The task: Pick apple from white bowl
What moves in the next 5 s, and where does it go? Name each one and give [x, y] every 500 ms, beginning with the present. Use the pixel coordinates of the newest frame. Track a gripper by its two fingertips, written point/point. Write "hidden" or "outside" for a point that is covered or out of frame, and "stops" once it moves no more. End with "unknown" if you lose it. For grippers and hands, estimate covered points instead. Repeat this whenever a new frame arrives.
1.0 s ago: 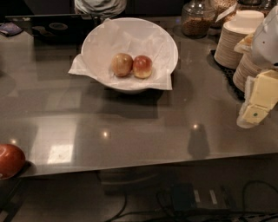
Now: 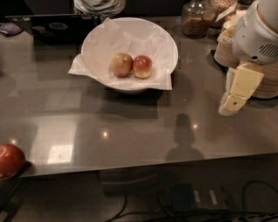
robot gripper: [225, 113]/[218, 39] [213, 106]/[207, 36] [200, 99]/[195, 33] [186, 92]/[181, 29] [167, 82]/[162, 22] [151, 72]/[147, 21] [140, 62]/[139, 34] [139, 63]/[137, 41] [140, 72]/[139, 43] [139, 76]/[140, 47] [138, 76]/[139, 51]

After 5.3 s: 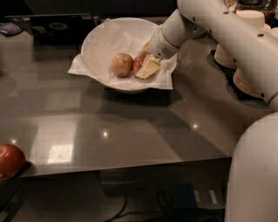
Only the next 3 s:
red apple: [142, 67] [142, 66] [142, 65] [140, 60] [138, 55] [142, 47] [146, 38]
yellowish apple: [122, 65] [122, 65] [120, 65] [125, 65] [129, 65] [130, 68] [131, 71]
robot gripper: [137, 76]/[139, 54] [137, 76]/[139, 55] [136, 75]/[138, 54] [136, 71]/[133, 52] [135, 66]/[128, 49] [141, 58]/[134, 36] [146, 49]/[141, 23]

